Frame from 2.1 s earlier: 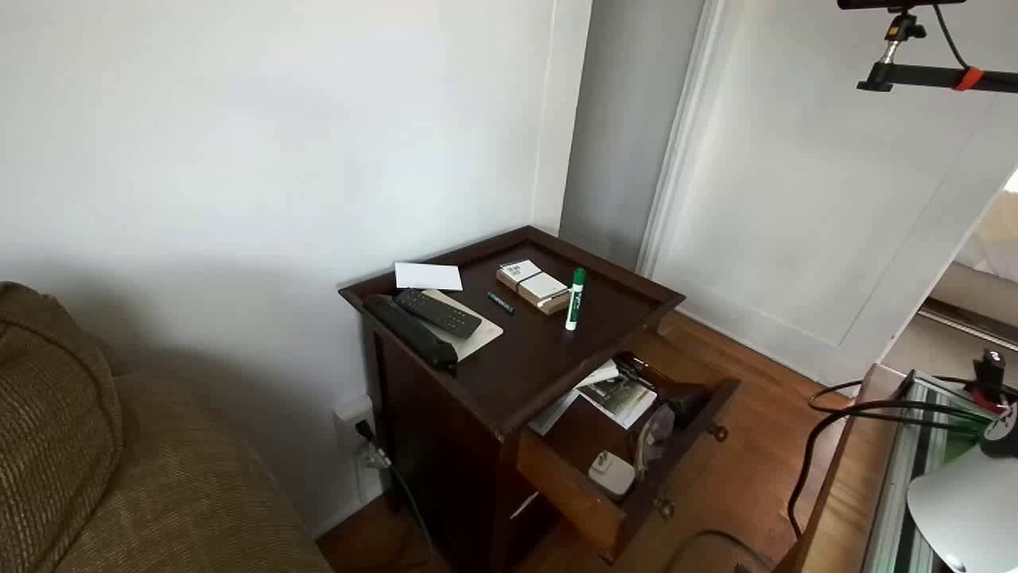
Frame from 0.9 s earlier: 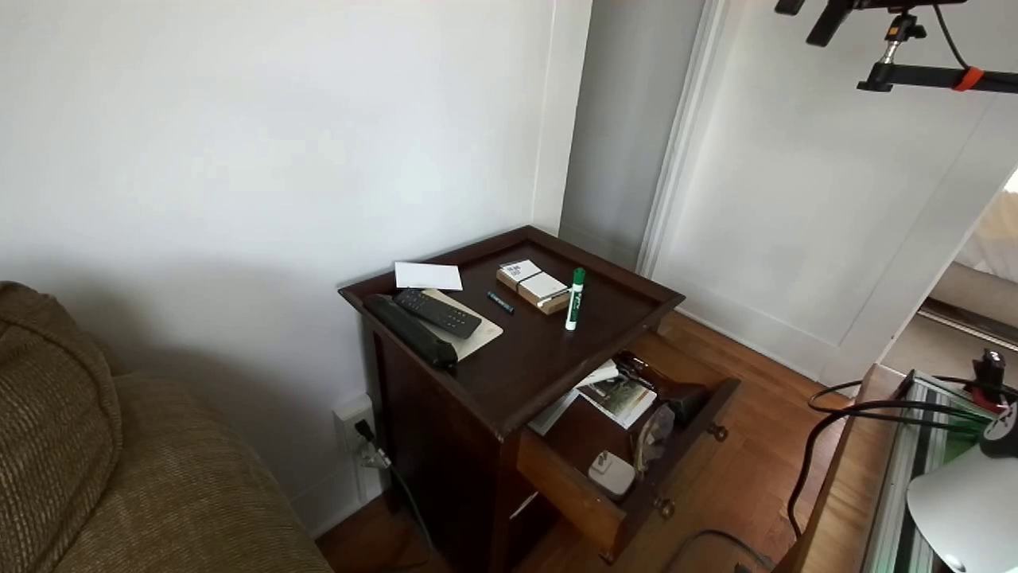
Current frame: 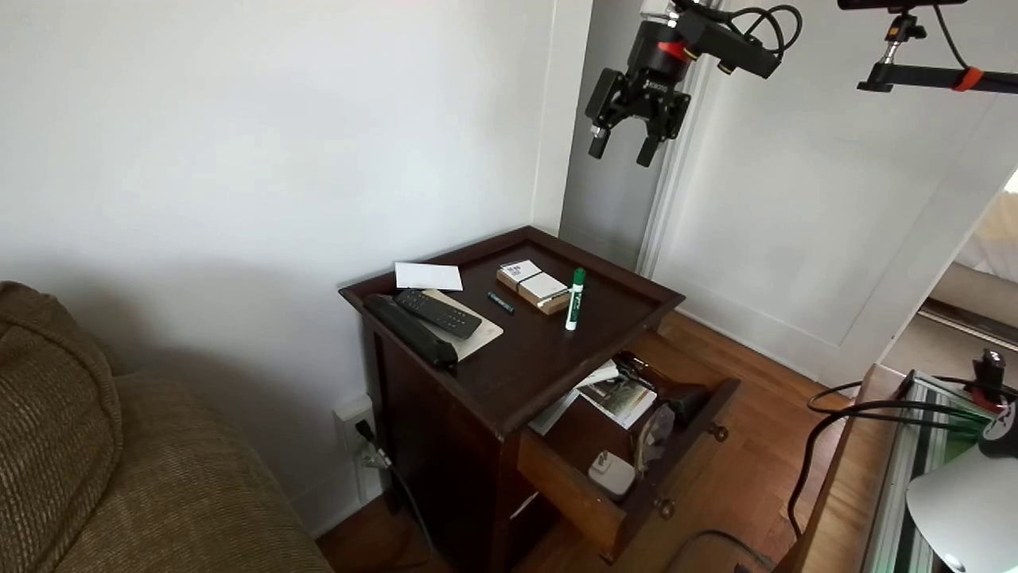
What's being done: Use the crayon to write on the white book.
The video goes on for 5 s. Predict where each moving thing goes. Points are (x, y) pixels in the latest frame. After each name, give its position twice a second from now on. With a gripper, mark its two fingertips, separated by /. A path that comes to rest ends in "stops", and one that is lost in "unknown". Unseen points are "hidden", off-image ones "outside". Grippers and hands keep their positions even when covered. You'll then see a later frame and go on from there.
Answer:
gripper: (641, 163)/(597, 157) (642, 156)/(598, 149) (607, 175)/(567, 164) (559, 197)/(524, 192) (542, 222)/(508, 229) (538, 228)/(503, 233) (532, 259)/(497, 265) (519, 268)/(483, 274) (513, 272)/(478, 279) (510, 283)/(478, 289) (506, 295)/(489, 299)

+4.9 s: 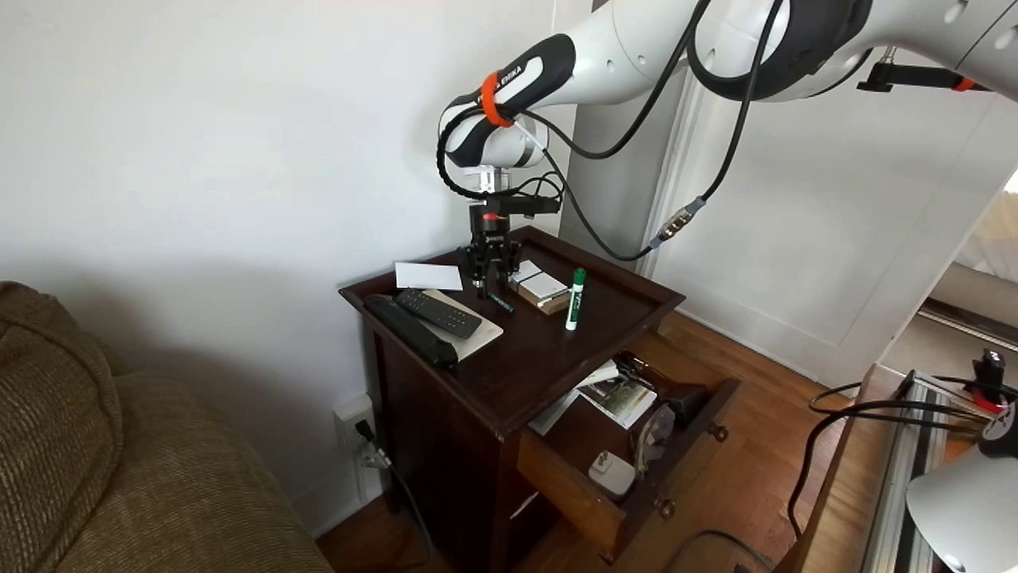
blue crayon: (499, 302) (499, 302) (499, 302) (500, 302) (507, 298) (500, 292) (477, 268) (475, 253) (496, 247) (526, 241) (547, 247)
gripper: (507, 294)/(487, 298) (503, 297)/(498, 298) (511, 288)/(487, 295) (509, 289)/(492, 294) (506, 291)/(503, 292) (500, 286)/(496, 287) (471, 252)/(467, 253) (471, 241)/(466, 242) (500, 230)/(495, 231) (527, 226)/(523, 227) (553, 239)/(549, 239)

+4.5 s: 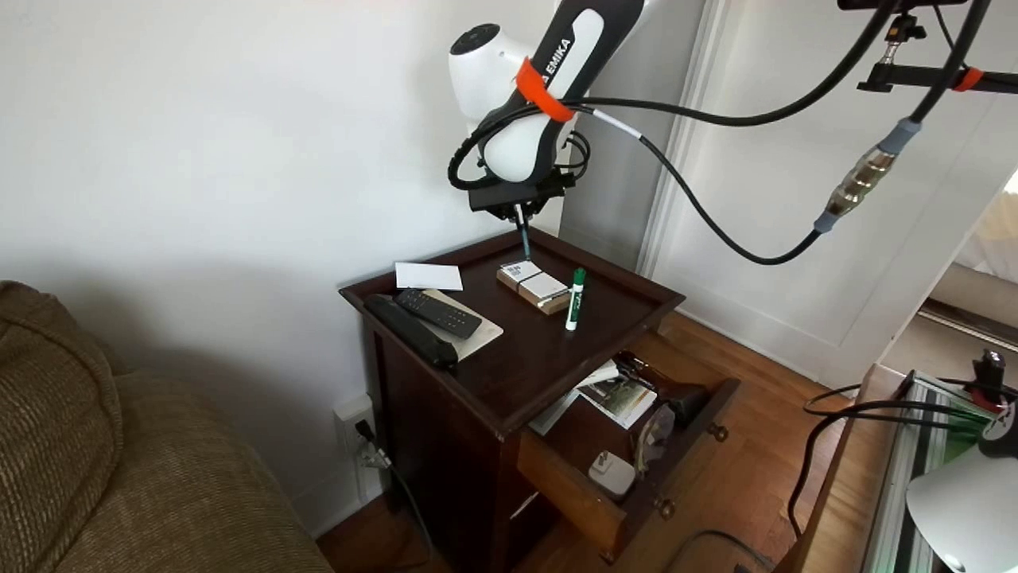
blue crayon: (525, 240) (546, 247) (566, 253) (558, 258) (557, 258) (549, 265) (540, 268) (533, 265) (533, 243) (542, 239) (556, 249)
gripper: (526, 226)/(522, 226) (551, 238)/(547, 239) (568, 235)/(564, 235) (558, 244)/(553, 243) (562, 239)/(557, 239) (554, 250)/(550, 250) (546, 252)/(542, 252) (536, 250)/(531, 250) (535, 219)/(531, 218) (548, 226)/(544, 227) (559, 233)/(555, 234)

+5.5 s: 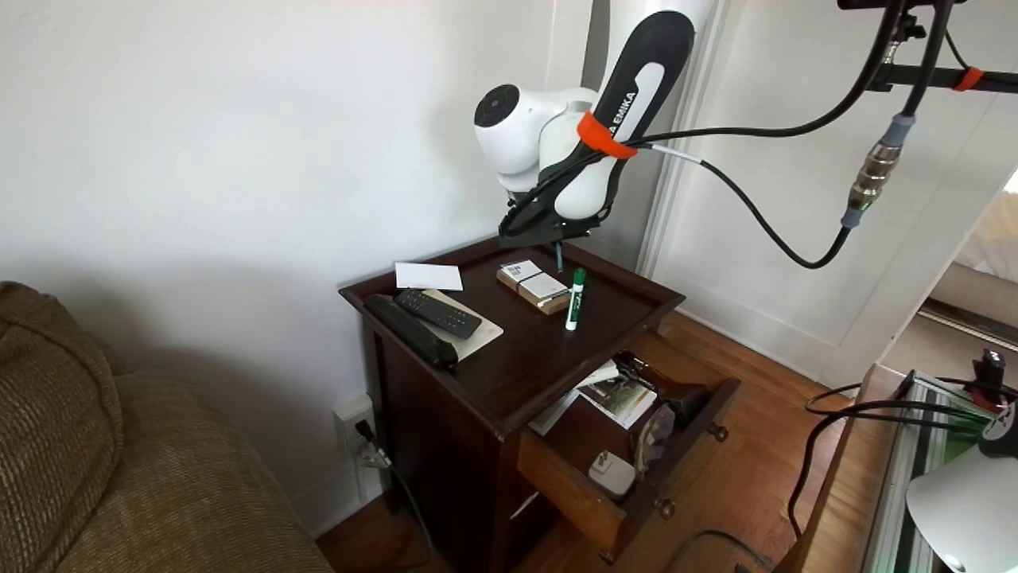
blue crayon: (558, 256) (555, 256) (548, 262) (542, 265) (535, 267) (537, 270) (572, 276) (599, 280) (596, 281) (588, 284) (577, 290)
gripper: (560, 240)/(556, 240) (557, 240)/(552, 241) (548, 245)/(544, 246) (547, 248)/(542, 248) (535, 251)/(531, 251) (527, 232)/(522, 232) (529, 224)/(509, 221) (536, 228)/(494, 221) (549, 223)/(503, 219) (589, 210)/(543, 217) (591, 208)/(545, 218)

